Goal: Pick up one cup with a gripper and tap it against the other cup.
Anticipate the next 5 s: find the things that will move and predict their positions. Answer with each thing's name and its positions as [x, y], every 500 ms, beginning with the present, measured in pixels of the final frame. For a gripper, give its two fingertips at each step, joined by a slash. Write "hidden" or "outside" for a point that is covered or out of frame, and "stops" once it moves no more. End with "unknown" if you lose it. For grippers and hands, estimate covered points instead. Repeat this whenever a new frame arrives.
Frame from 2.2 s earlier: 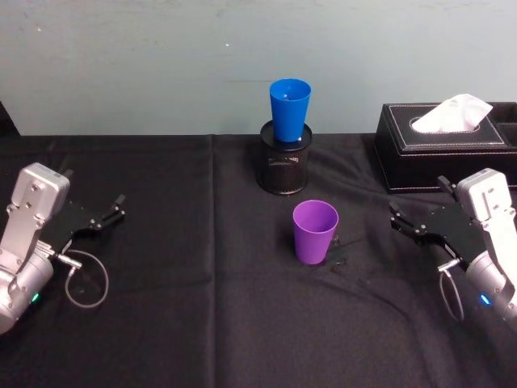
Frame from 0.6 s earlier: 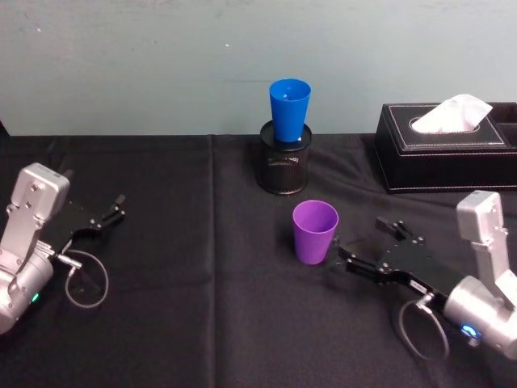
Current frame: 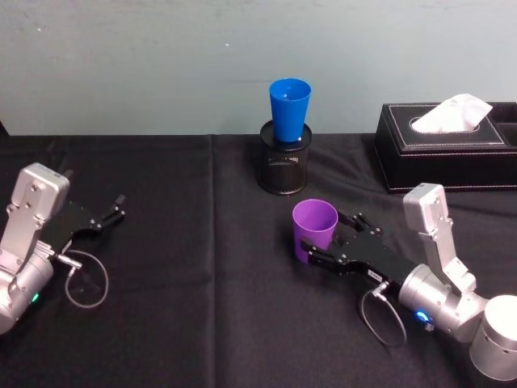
purple plastic cup: [313, 230] [313, 231] [316, 229] [317, 198] [319, 184] stops
robot's right gripper: [304, 242]/[339, 215] [294, 234]/[329, 208] [298, 228]/[325, 210] [298, 199]/[326, 179] [299, 185]/[329, 163] stops

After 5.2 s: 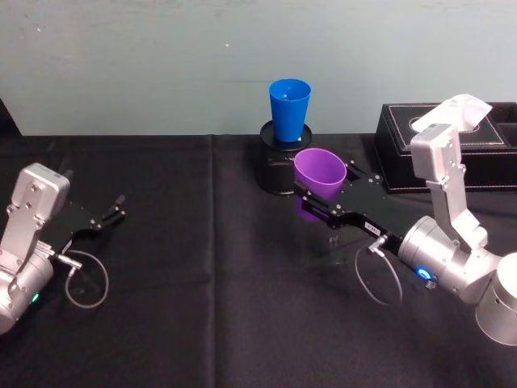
purple plastic cup: [318, 184] [311, 168] [303, 151] [300, 142] [300, 137] stops
robot's right gripper: [298, 185]/[327, 163] [293, 170]/[323, 151] [285, 146]/[316, 130] [282, 138]/[312, 122] [281, 135]/[311, 120] stops

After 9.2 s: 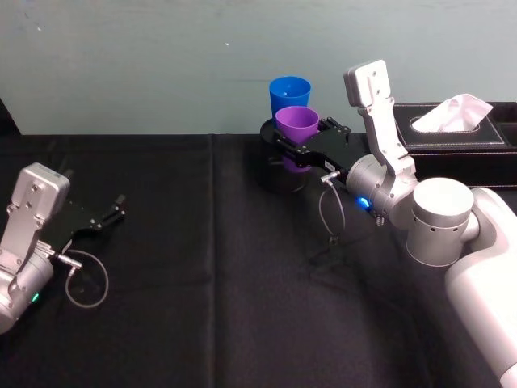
purple plastic cup: [296, 137] [296, 137] [296, 137] [296, 137] [296, 137] [296, 137] [296, 137] [296, 137] [296, 137] [296, 137] [301, 154]
robot's right gripper: [279, 134]/[309, 120] [279, 134]/[309, 120] [279, 134]/[309, 120] [279, 134]/[309, 120] [279, 134]/[309, 120] [279, 134]/[309, 120] [279, 134]/[309, 120] [279, 134]/[309, 120] [279, 134]/[309, 120] [279, 134]/[309, 120] [283, 147]/[314, 132]

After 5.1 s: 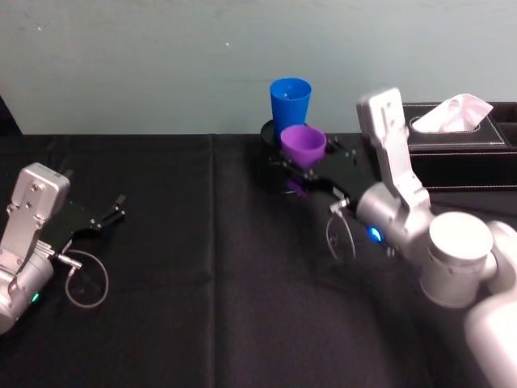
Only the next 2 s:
purple plastic cup: [302, 158] [305, 192] [307, 226] stops
robot's right gripper: [284, 157]/[315, 142] [288, 209]/[320, 192] [286, 227]/[320, 210] [300, 191]/[347, 171] [372, 184]/[424, 171]

